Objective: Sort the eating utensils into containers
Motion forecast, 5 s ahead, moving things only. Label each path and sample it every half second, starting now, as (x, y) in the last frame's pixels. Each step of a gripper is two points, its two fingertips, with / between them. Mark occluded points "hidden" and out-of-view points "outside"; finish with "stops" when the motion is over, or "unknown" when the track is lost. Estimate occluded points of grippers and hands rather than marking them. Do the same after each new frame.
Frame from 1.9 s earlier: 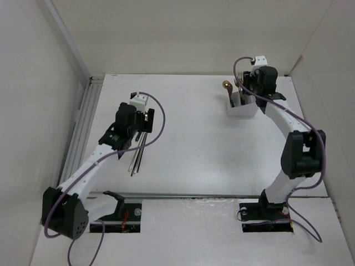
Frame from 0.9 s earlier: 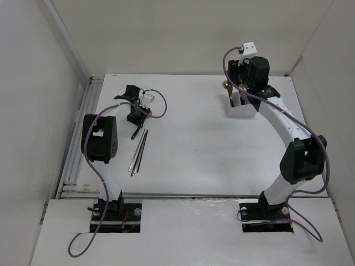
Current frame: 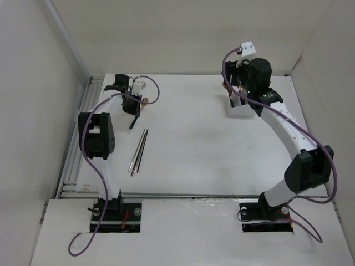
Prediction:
gold spoon with dark green handle: (139, 114) (158, 77) (171, 74) (178, 78) (205, 74) (228, 74) (233, 88) (231, 92) stops
robot's left gripper: (138, 115)/(139, 115) (157, 75)/(158, 76) (171, 78)/(172, 79) (173, 82)/(174, 82) (165, 76)/(179, 83) (149, 87)/(167, 91) (135, 105)/(154, 108) (129, 105)/(148, 107) (129, 132)/(138, 136) (131, 136)/(138, 140) (133, 136)/(140, 140)
robot's right gripper: (222, 72)/(234, 68) (178, 91)/(190, 78) (162, 93)/(172, 84) (163, 91)/(170, 86) (166, 90)/(168, 90) (225, 79)/(227, 78) (232, 96)/(234, 96) (232, 97)/(238, 96) (231, 93)/(238, 92) stops

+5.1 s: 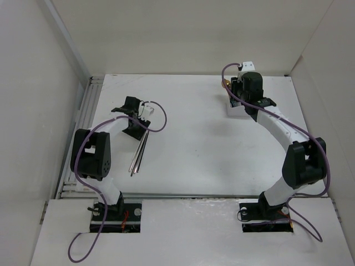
white chopstick: (139, 143) (139, 143) (137, 143) (136, 143) (135, 143) (134, 143) (133, 141) (133, 133) (143, 84) (161, 67) (163, 70)
robot's left gripper: (133, 135)/(140, 139) (134, 135)/(141, 139) (136, 138)/(140, 141) (134, 137)/(141, 142) (133, 137)/(139, 140) (131, 137)/(137, 140) (132, 139)/(136, 141) (135, 135)/(136, 135) (142, 79)/(143, 80) (161, 69)/(161, 69) (162, 74)/(163, 75)
robot's right gripper: (232, 92)/(239, 91) (233, 92)/(240, 91) (233, 92)/(241, 91) (234, 93)/(241, 92) (234, 94)/(241, 93) (234, 94)/(242, 93) (235, 94)/(242, 93) (236, 92)/(243, 91) (195, 90)/(207, 82) (157, 90)/(164, 82) (155, 83)/(158, 79)

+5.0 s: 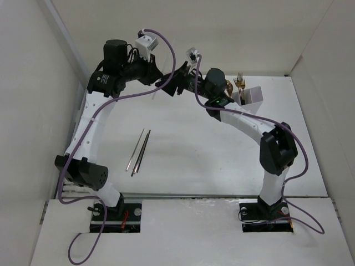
white chopstick: (163, 70) (163, 73) (241, 70) (251, 84) (251, 88) stops
silver chopstick: (135, 150) (135, 150) (135, 150) (135, 150) (135, 150) (135, 150) (134, 149) (136, 138) (149, 89) (159, 88) (161, 86)
robot's left gripper: (162, 74)/(163, 74) (157, 69)/(170, 78) (144, 80)/(164, 87) (134, 106)/(153, 112) (131, 117)/(143, 122) (130, 137)/(140, 143) (138, 144)/(139, 144) (136, 136)/(137, 137) (151, 82)/(151, 83) (161, 82)/(161, 82) (161, 81)/(163, 82)
robot's right gripper: (155, 83)/(159, 78) (156, 83)/(156, 83) (235, 74)/(235, 74) (259, 91)/(259, 90) (254, 91)/(260, 91) (257, 86)/(265, 86) (265, 76)/(274, 75) (261, 72)/(271, 71) (172, 100)/(182, 91) (152, 92)/(159, 85) (156, 89)/(156, 89)

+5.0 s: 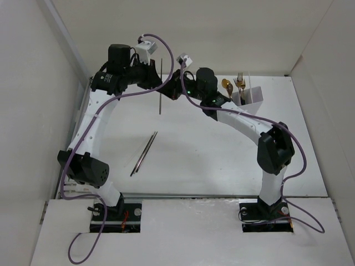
silver chopstick: (161, 86) (227, 73) (254, 74) (254, 79) (252, 87) stops
white chopstick: (136, 150) (136, 150) (136, 150) (136, 150) (136, 150) (137, 149) (141, 131) (152, 106) (172, 87) (180, 87) (200, 79)
robot's left gripper: (161, 81)/(163, 82) (144, 85)/(163, 91) (137, 122)/(150, 128) (136, 136)/(145, 142) (134, 141)/(141, 146) (135, 146)/(141, 151) (139, 146)/(139, 146) (154, 90)/(155, 91) (177, 88)/(178, 89) (181, 91)/(182, 91) (169, 86)/(187, 100)
robot's right gripper: (156, 89)/(156, 89) (222, 73)/(222, 73) (255, 76)/(255, 76) (259, 79)/(259, 79) (255, 84)/(261, 83) (253, 79)/(261, 78) (254, 81)/(263, 80) (199, 105)/(214, 95) (170, 103)/(180, 93) (173, 98)/(177, 95) (182, 97)/(182, 97)

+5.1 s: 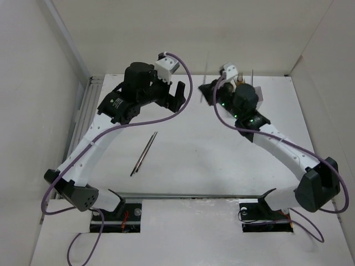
white chopstick: (205, 78) (253, 69) (257, 74) (255, 84) (253, 88) (253, 88) hidden hidden hidden (253, 88) (253, 88)
black chopstick: (141, 156) (141, 156) (141, 156) (141, 156) (134, 155) (123, 153) hidden (105, 143) (103, 142) (103, 136) (117, 116)
robot's left gripper: (166, 87)/(185, 99) (148, 113)/(167, 124) (141, 118)/(158, 127) (138, 129)/(153, 138) (140, 144)/(145, 148) (142, 144)/(147, 147) (120, 115)/(139, 122) (99, 133)/(114, 139) (99, 135)/(106, 138) (103, 135)/(104, 136) (120, 109)/(120, 109)
robot's right gripper: (200, 86)/(200, 85) (251, 76)/(251, 76) (257, 82)/(257, 82) (253, 90)/(260, 89) (253, 74)/(261, 73) (252, 79)/(260, 78) (223, 80)/(230, 77) (200, 81)/(206, 76) (196, 75)/(203, 71) (194, 81)/(201, 76) (197, 91)/(204, 87)

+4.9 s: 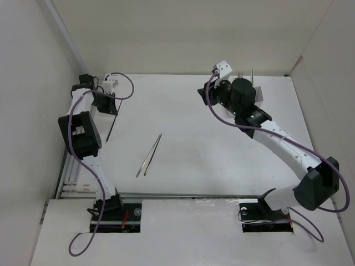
black chopstick: (114, 121) (130, 92) (142, 73) (148, 83) (153, 87) (231, 64) (256, 71) (253, 84) (252, 87) stops
robot's left gripper: (117, 114)/(118, 114) (137, 79)/(138, 79) (145, 69)/(146, 69) (149, 77)/(150, 77) (144, 77)/(157, 83) (129, 84)/(147, 90) (126, 96)/(143, 103) (138, 120)/(151, 130) (141, 141)/(150, 149) (143, 142)/(152, 150) (145, 144)/(154, 152)
robot's right gripper: (198, 89)/(204, 85) (165, 96)/(177, 87) (147, 92)/(155, 85) (144, 88)/(150, 83) (147, 87)/(147, 87) (230, 60)/(230, 60) (255, 70)/(255, 70) (253, 82)/(259, 82) (254, 82)/(262, 82) stops

